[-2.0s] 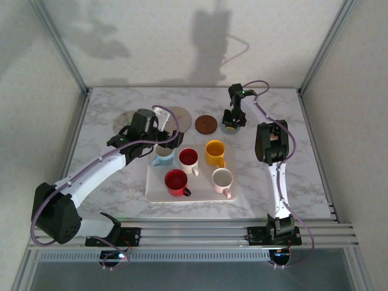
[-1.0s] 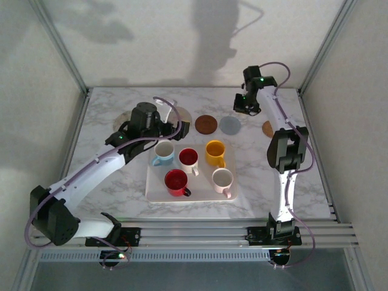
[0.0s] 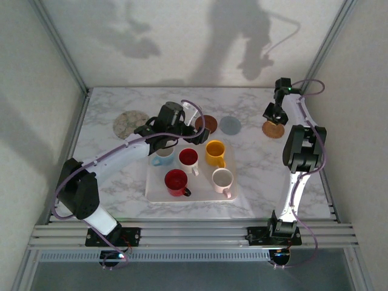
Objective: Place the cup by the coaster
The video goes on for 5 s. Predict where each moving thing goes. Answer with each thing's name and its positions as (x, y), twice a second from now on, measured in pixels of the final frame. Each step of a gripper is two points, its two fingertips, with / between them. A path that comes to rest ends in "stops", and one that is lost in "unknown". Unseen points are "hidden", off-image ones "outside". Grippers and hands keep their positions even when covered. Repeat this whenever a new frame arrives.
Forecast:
woven tan coaster: (273, 129) (273, 129) (273, 129) (273, 129) (273, 129) (273, 129) (273, 129) (267, 128) (261, 127) (257, 127) (256, 126)
robot's left gripper: (189, 120)/(207, 130) (189, 122)/(207, 133) (188, 124)/(205, 135) (185, 124)/(203, 135) (185, 124)/(202, 134) (185, 124)/(202, 134) (184, 124)/(202, 135) (184, 125)/(202, 136) stops
robot's right gripper: (273, 122)/(273, 122) (272, 126)/(272, 126) (269, 128)/(269, 128) (261, 129)/(261, 129) (265, 128)/(265, 128) (275, 126)/(275, 126) (272, 127)/(272, 127) (264, 127)/(264, 127) (258, 125)/(258, 125) stops

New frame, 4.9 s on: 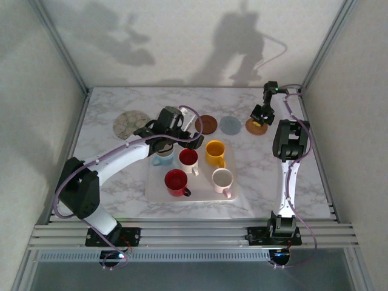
robot's left gripper: (183, 126)/(200, 137) (183, 126)/(200, 137) (183, 126)/(200, 137) (183, 126)/(200, 137) (182, 125)/(200, 135) (171, 104)/(193, 112) (148, 108)/(172, 111) (144, 127)/(168, 128) (145, 146)/(167, 146) (145, 157)/(164, 157) (149, 159)/(164, 160)
robot's right gripper: (256, 124)/(256, 124) (255, 124)/(255, 124) (255, 124)/(255, 124) (253, 124)/(253, 124) (254, 122)/(254, 122) (256, 105)/(258, 106) (240, 116)/(251, 120) (233, 137)/(252, 141) (223, 152)/(241, 154) (221, 152)/(239, 155) (220, 152)/(238, 155)

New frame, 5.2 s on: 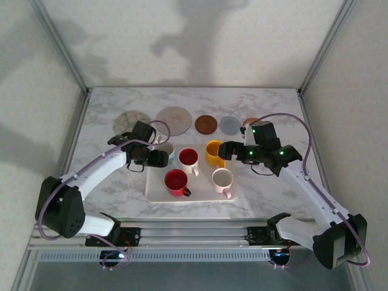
light blue mug: (164, 153) (164, 153) (164, 153) (164, 153) (164, 152) (164, 152) (164, 151) (162, 150) (161, 146) (157, 133) (148, 125)
robot's left gripper: (150, 160)/(164, 161) (152, 162)/(165, 163) (154, 163)/(165, 164) (157, 165)/(166, 165) (159, 164)/(166, 165) (159, 163)/(165, 164) (158, 163)/(165, 164) (160, 163)/(164, 163) (160, 160)/(162, 160) (158, 144)/(160, 144) (145, 139)/(147, 139)
robot's right gripper: (220, 152)/(238, 156) (220, 152)/(237, 156) (220, 152)/(238, 156) (220, 152)/(238, 156) (218, 151)/(236, 154) (216, 152)/(233, 155) (215, 152)/(233, 155) (215, 153)/(233, 155) (214, 152)/(231, 155) (206, 144)/(223, 146) (189, 144)/(206, 143)

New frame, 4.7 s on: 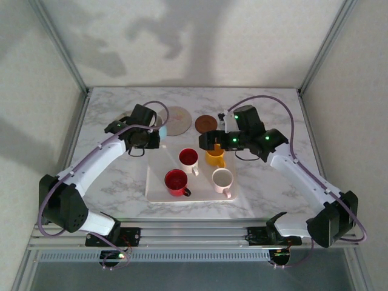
light blue mug: (155, 127) (144, 124) (137, 122) (133, 120) (130, 119) stops
robot's left gripper: (153, 141)/(156, 141) (142, 138)/(145, 138) (136, 136)/(139, 136) (133, 131)/(135, 131) (131, 130)/(133, 130) (129, 130)/(131, 130) (126, 129)/(133, 129) (118, 119)/(133, 118) (118, 105)/(141, 107) (128, 131)/(149, 139) (133, 149)/(150, 163)
robot's right gripper: (199, 143)/(216, 143) (183, 142)/(200, 141) (177, 140)/(195, 139) (173, 137)/(191, 136) (174, 137)/(192, 136) (174, 138)/(193, 137) (172, 141)/(191, 139) (172, 141)/(192, 139) (181, 148)/(200, 142) (191, 170)/(208, 160) (196, 193)/(209, 181)

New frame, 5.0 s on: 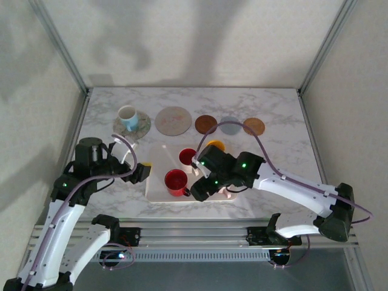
red mug with black handle: (177, 182) (177, 182) (177, 182) (177, 182) (177, 182) (174, 181) (172, 176) (167, 161) (162, 145) (166, 130) (169, 125)
robot's left gripper: (133, 149)/(150, 163) (139, 157)/(153, 175) (141, 159)/(153, 179) (140, 159)/(153, 179) (139, 159)/(153, 178) (138, 157)/(152, 176) (134, 156)/(150, 174) (132, 147)/(150, 163) (133, 141)/(151, 156) (134, 136)/(152, 151) (136, 136)/(153, 149)
robot's right gripper: (195, 192)/(209, 180) (187, 195)/(198, 186) (182, 197)/(191, 190) (184, 196)/(192, 190) (184, 194)/(189, 190) (183, 191)/(186, 189) (179, 188)/(181, 186) (169, 175)/(171, 173) (168, 155)/(171, 154) (172, 139)/(175, 138) (177, 130)/(179, 129)

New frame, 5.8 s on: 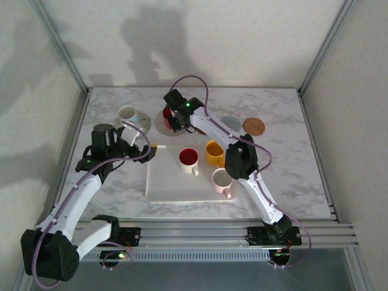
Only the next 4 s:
robot's left gripper: (138, 132)/(155, 145) (139, 134)/(156, 147) (139, 136)/(155, 149) (138, 135)/(155, 148) (136, 133)/(153, 147) (136, 133)/(153, 147) (142, 128)/(159, 144) (160, 137)/(175, 156) (176, 153)/(188, 174)
robot's right gripper: (177, 126)/(180, 125) (178, 125)/(181, 124) (180, 124)/(182, 123) (176, 124)/(183, 121) (173, 125)/(186, 121) (176, 115)/(196, 108) (188, 120)/(210, 113) (208, 136)/(232, 130) (221, 158)/(244, 153)

